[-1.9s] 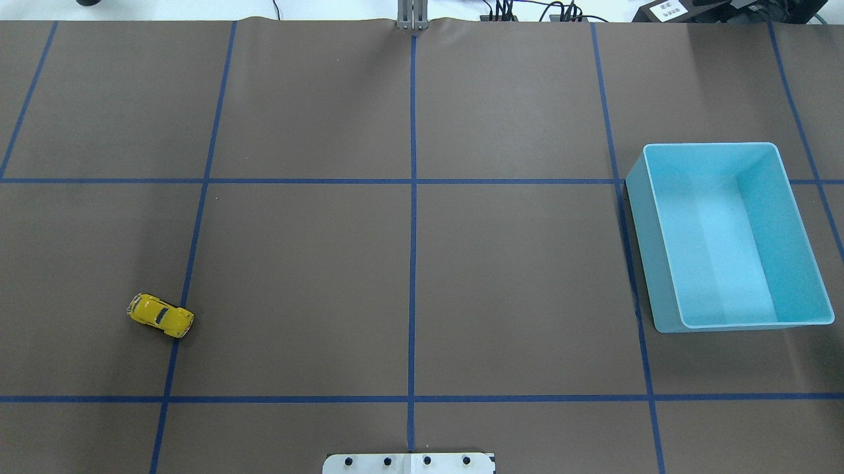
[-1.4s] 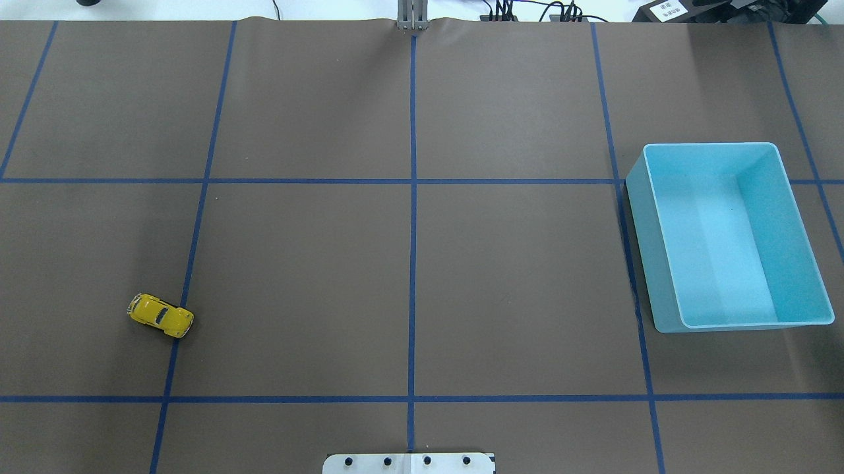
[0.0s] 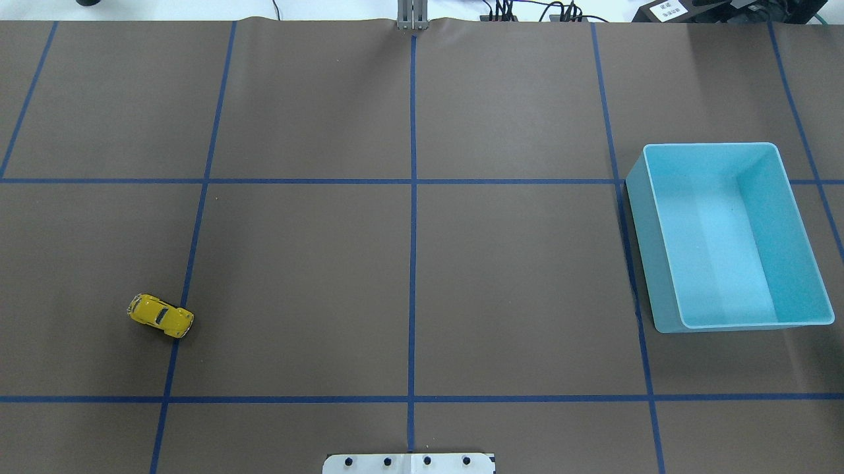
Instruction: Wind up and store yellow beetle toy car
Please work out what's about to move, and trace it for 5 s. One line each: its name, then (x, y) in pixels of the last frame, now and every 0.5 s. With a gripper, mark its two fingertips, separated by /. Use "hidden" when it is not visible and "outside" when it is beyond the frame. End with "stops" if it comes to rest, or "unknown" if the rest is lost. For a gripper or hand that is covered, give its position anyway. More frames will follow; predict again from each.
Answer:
robot's left gripper: outside (16, 166)/(53, 190) (130, 223)/(151, 266) (166, 274)/(158, 329) (172, 301)/(145, 354) (171, 306)/(143, 356) (181, 297)/(154, 346) (186, 295)/(160, 342) (187, 297)/(161, 343) (186, 299)/(162, 341) (187, 302)/(166, 339)

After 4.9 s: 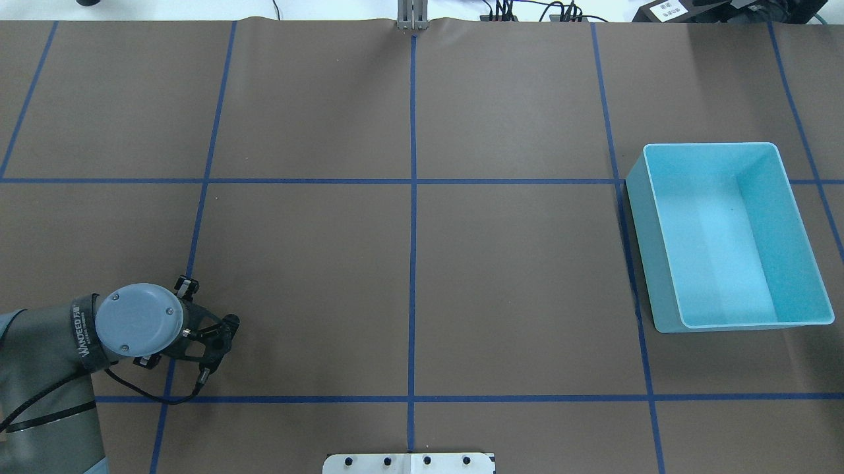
yellow beetle toy car: hidden hidden hidden hidden hidden (156, 183) (170, 186) (184, 190) (198, 193) (201, 210) (202, 221)
robot's left gripper: (186, 301)/(165, 339) (189, 306)/(168, 343) (186, 310)/(172, 335) (157, 257)/(146, 284) (140, 189)/(135, 216) (180, 174)/(172, 198) (209, 172)/(203, 195) (216, 172)/(212, 195) (221, 182)/(217, 206) (224, 200)/(220, 223) (224, 210)/(220, 233)

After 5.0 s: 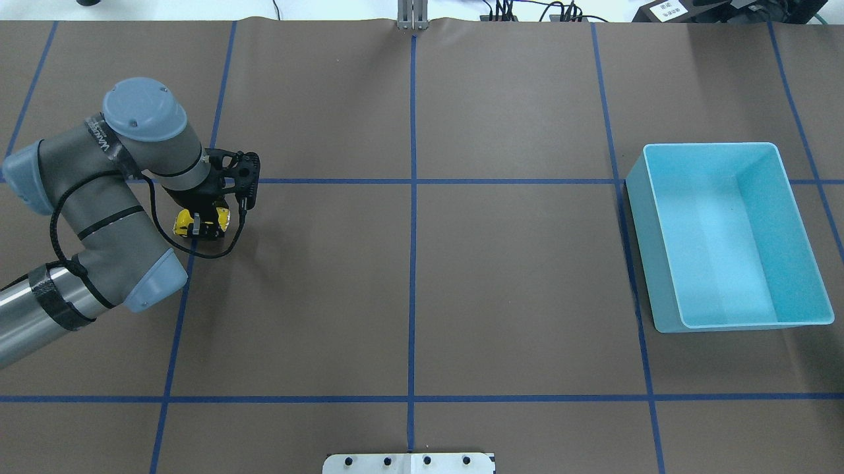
yellow beetle toy car: (202, 221) (202, 224) (200, 225) (198, 227) (193, 229) (183, 233) (174, 238) (166, 241) (159, 244) (152, 246) (147, 246)
robot's left gripper: (224, 210)/(220, 233) (224, 211)/(220, 234) (224, 212)/(220, 235) (224, 213)/(220, 236) (218, 217)/(213, 241) (210, 222)/(205, 245) (201, 226)/(196, 250) (194, 230)/(189, 254) (189, 232)/(184, 256) (183, 234)/(176, 258) (177, 235)/(170, 259)

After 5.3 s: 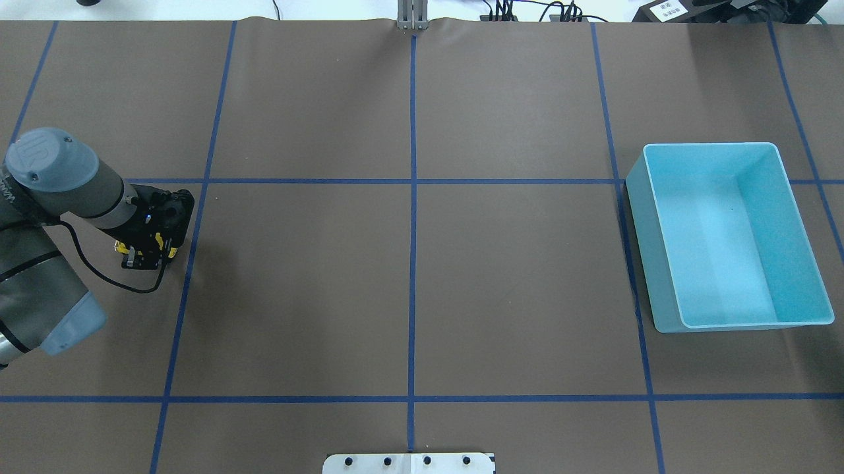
yellow beetle toy car: (145, 246) (141, 246) (132, 247) (127, 246) (123, 245) (118, 245) (113, 245) (120, 245) (205, 261) (327, 286) (458, 313)
robot's left gripper: (175, 235)/(168, 258) (171, 233)/(163, 257) (163, 235)/(155, 259) (158, 234)/(149, 258) (154, 232)/(145, 256) (146, 233)/(136, 257) (140, 235)/(130, 258) (138, 230)/(126, 260) (138, 222)/(121, 266) (137, 221)/(119, 264) (129, 213)/(113, 257)

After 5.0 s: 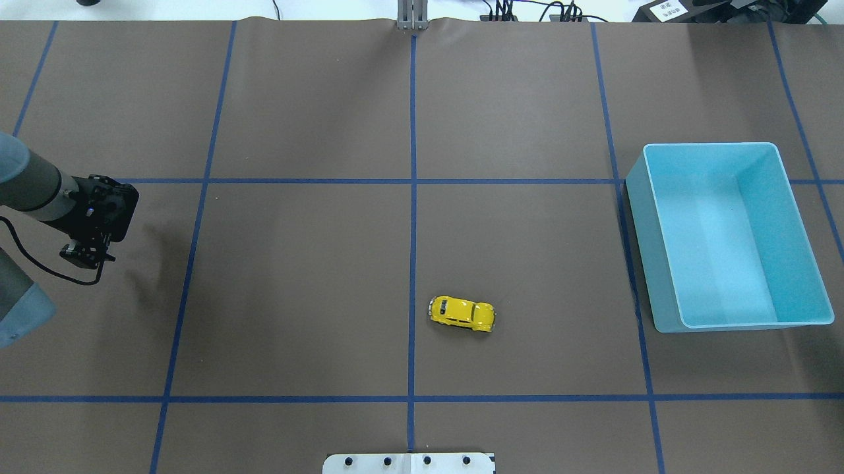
yellow beetle toy car: (462, 313) (504, 322) (510, 323) (510, 323) (510, 323) (510, 323) (510, 323) (510, 323) (510, 323) (510, 323) (507, 308)
robot's left gripper: (129, 212)/(112, 256) (100, 189)/(88, 234) (18, 151)/(31, 196) outside outside outside stops
robot's right gripper: outside outside (798, 168)/outside (624, 232)/(664, 187) (556, 322)/(572, 264) (533, 355)/(538, 300) (534, 347)/(538, 294) (513, 340)/(518, 289) (507, 345)/(514, 294) (502, 343)/(508, 299) (496, 330)/(500, 305)

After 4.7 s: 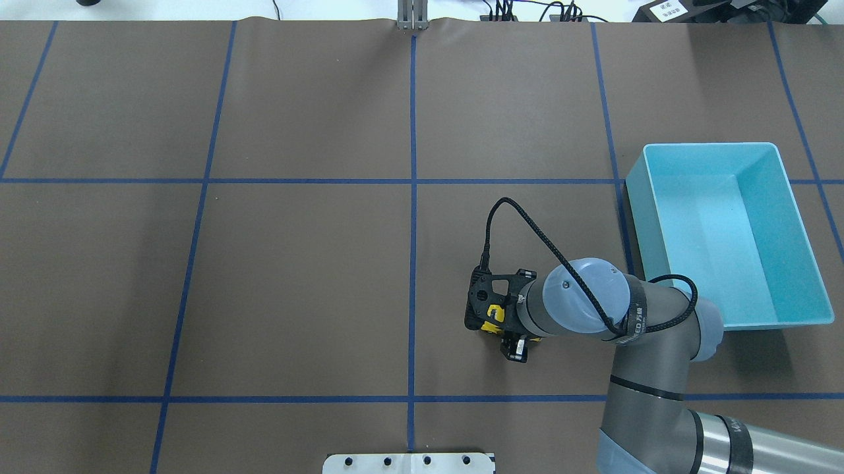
yellow beetle toy car: (510, 323) (505, 295) (584, 239) (708, 213) (744, 226) (724, 235) (704, 241) (696, 242) stops
robot's right gripper: (499, 336)/(503, 305) (488, 317)/(493, 292) (557, 235)/(559, 208) (724, 230)/(716, 203) (745, 240)/(736, 216) (721, 250)/(714, 227) (699, 255)/(693, 233) (701, 260)/(689, 216) (735, 247)/(737, 199) (802, 191)/(831, 159) outside

